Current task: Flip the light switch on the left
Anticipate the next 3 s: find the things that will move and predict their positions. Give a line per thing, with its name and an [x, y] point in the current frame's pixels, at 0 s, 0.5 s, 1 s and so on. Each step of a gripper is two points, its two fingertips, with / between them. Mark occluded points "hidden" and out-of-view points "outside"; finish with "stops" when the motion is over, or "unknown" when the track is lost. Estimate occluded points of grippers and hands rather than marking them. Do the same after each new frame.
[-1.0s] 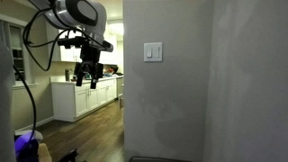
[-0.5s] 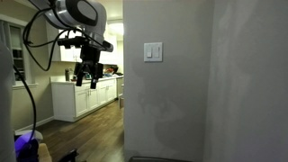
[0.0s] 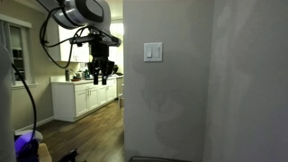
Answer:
black robot gripper: [98, 85]/[102, 85] [126, 81]/[127, 80] [135, 72]/[136, 71] [143, 63]/[145, 63] [146, 61]/[147, 60] [146, 60]/[147, 59] [147, 58]/[148, 58]

